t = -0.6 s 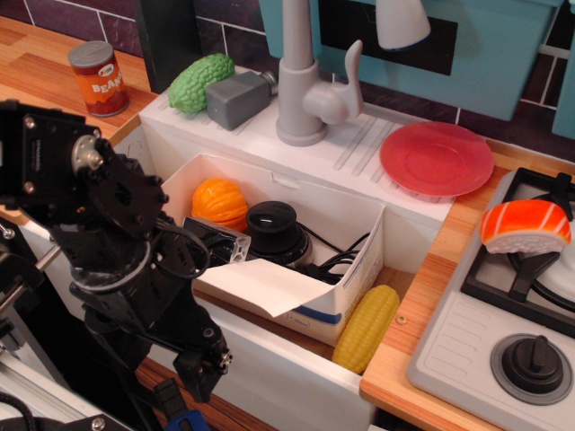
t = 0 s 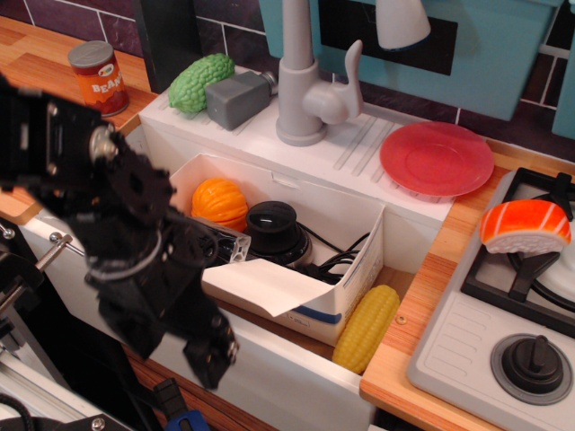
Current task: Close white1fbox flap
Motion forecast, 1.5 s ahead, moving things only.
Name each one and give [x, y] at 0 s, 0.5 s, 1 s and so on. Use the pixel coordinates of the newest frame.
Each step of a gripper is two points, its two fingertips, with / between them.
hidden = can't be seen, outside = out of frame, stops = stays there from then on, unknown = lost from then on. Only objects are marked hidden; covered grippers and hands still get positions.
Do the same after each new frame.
white cardboard box flap: [207, 264] [209, 244] [222, 222] [249, 199]
black robot gripper: [144, 358]/[210, 389] [168, 300]/[231, 329] [200, 251]/[259, 279] [242, 215]/[296, 241]

